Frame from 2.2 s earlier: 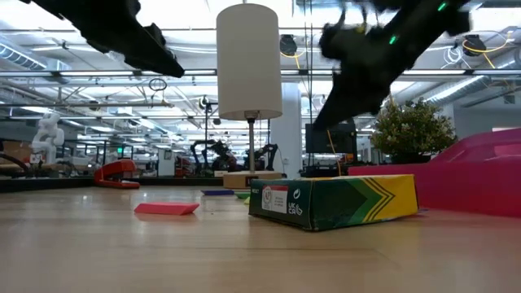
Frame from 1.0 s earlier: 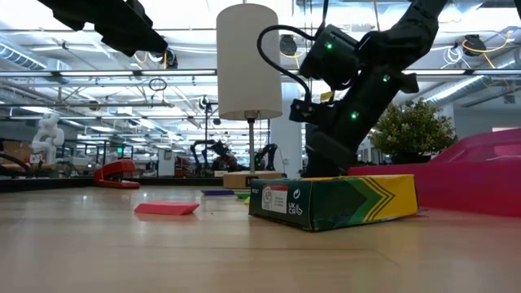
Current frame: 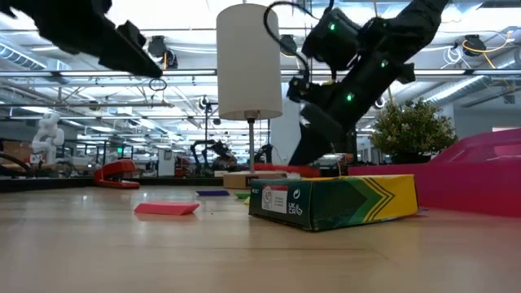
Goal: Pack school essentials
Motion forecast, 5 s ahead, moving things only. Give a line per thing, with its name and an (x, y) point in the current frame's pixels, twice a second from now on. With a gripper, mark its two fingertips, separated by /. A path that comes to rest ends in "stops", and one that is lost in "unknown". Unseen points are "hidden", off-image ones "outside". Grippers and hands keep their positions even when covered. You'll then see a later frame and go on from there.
red-handled scissors: (274, 168) (270, 127) (262, 107) (259, 101) (260, 101) (261, 102) (262, 103) (221, 40) (194, 0) (221, 0) (226, 0)
robot's left gripper: (161, 73)/(144, 63) (181, 61)/(176, 49) (210, 47)/(207, 24) (239, 88)/(245, 54) (255, 118)/(263, 92) (266, 107)/(272, 90) (271, 96)/(272, 94) (225, 44)/(225, 42) outside outside outside
robot's right gripper: (289, 165)/(291, 164) (290, 123)/(289, 120) (297, 109)/(293, 102) (293, 105)/(289, 97) (295, 105)/(291, 98) (293, 102)/(289, 95) (294, 102)/(285, 86) outside outside/(270, 20) outside/(234, 21) outside/(215, 21)

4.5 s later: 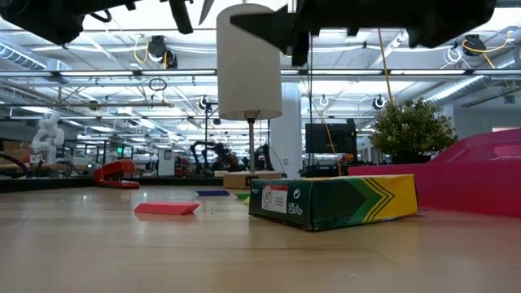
red-handled scissors: (221, 0) (226, 0) hidden hidden (323, 0) (381, 38) (422, 92) (433, 123) (439, 150) hidden hidden
robot's left gripper: outside outside outside outside (198, 22)/outside (167, 38)/(141, 9) (172, 30)/outside (174, 23)/outside (175, 20)/outside stops
robot's right gripper: outside/(234, 21) outside/(215, 21) (209, 11)/(209, 12) (227, 10)/(227, 10) (334, 22)/(334, 22) (477, 55)/(477, 55) (515, 106)/(515, 106) outside outside outside (463, 111)/(468, 127)

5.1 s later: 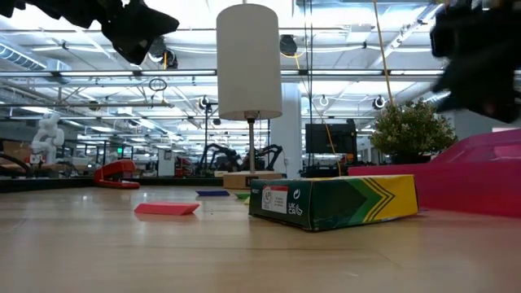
pink eraser: (167, 208) (167, 208) (167, 208) (167, 208) (172, 199) (176, 110) (171, 45) (165, 15) (172, 21) (190, 37) (324, 44)
robot's left gripper: (175, 22)/outside (161, 79)/(138, 62) (168, 169)/(143, 168) (163, 212)/(147, 218) (165, 208)/(155, 212) (171, 124)/(161, 121) (154, 43)/(138, 29) (160, 28)/(144, 12) (168, 32)/(154, 16) (175, 61)/(155, 39) (181, 96)/(155, 71)
robot's right gripper: (433, 90)/(436, 106) (374, 19)/(372, 35) (366, 36)/(363, 50) (364, 35)/(361, 49) (357, 15)/(353, 31) (291, 27)/(285, 31) (203, 33)/(200, 21) (203, 33)/(199, 21) (196, 18)/(195, 14) (214, 33)/(213, 32) (337, 15)/(336, 16)

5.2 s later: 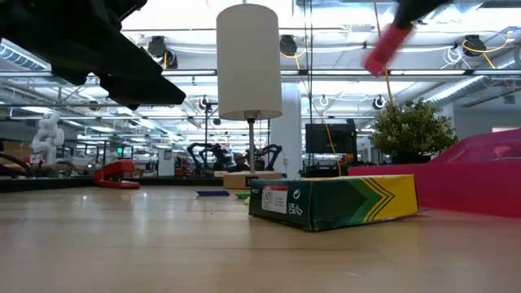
pink eraser: (388, 46) (471, 98) (492, 133) hidden hidden hidden hidden hidden hidden hidden hidden
yellow eraser: (265, 202) (265, 202) (265, 202) (265, 202) (265, 202) (265, 202) (265, 202) (265, 202) (265, 202) (267, 179) (269, 150)
robot's left gripper: (181, 97)/(157, 75) (188, 85)/(166, 57) (184, 81)/(160, 50) (182, 78)/(155, 47) (182, 77)/(155, 45) (201, 101)/(195, 86) (181, 141)/(182, 136) (154, 144)/(153, 141) (147, 138)/(145, 134) stops
robot's right gripper: (392, 30)/(391, 30) (469, 83)/(467, 83) (460, 113)/(457, 115) (486, 160)/(466, 165) (448, 164)/(420, 163) (371, 67)/(363, 76) (293, 116)/(287, 120) (272, 160)/(263, 158) (276, 182)/(266, 177) (277, 203)/(269, 197) (277, 202)/(272, 199)

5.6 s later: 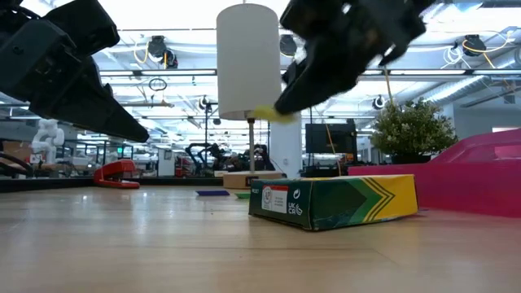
yellow eraser: (273, 115) (347, 104) (419, 119) (467, 152) hidden hidden hidden hidden hidden hidden hidden
robot's left gripper: (148, 138)/(145, 136) (153, 137)/(152, 137) (164, 134)/(165, 133) (175, 132)/(177, 131) (179, 135)/(183, 134) stops
robot's right gripper: (278, 114)/(273, 117) (340, 86)/(337, 93) (424, 117)/(425, 123) (460, 151)/(466, 153) (469, 170)/(478, 172) (469, 169)/(485, 173) (457, 170)/(464, 173) (457, 181)/(460, 183) (462, 180)/(465, 181) (458, 170)/(461, 172) (456, 178)/(459, 179)

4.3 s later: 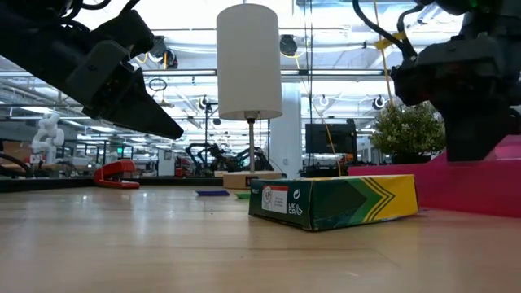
green eraser: (252, 195) (252, 195) (252, 195) (252, 195) (252, 195) (252, 195) (252, 195) (249, 173) (244, 117) (240, 66) (237, 40)
robot's left gripper: (179, 135)/(182, 134) (179, 135)/(183, 134) (182, 134)/(187, 134) (209, 131)/(217, 130) (245, 173)/(253, 183) (251, 190)/(260, 199) (252, 198)/(255, 202) (250, 192)/(253, 195) (247, 115)/(248, 113) (245, 50)/(242, 39) (241, 34)/(235, 20)
robot's right gripper: (448, 171)/(451, 173) (462, 178)/(465, 179) (431, 155)/(433, 158) (376, 100)/(375, 103) (379, 98)/(378, 102) (383, 98)/(381, 102) (382, 98)/(380, 101) (369, 92)/(368, 95) (333, 54)/(326, 60) (293, 4)/outside (256, 35)/(249, 22)

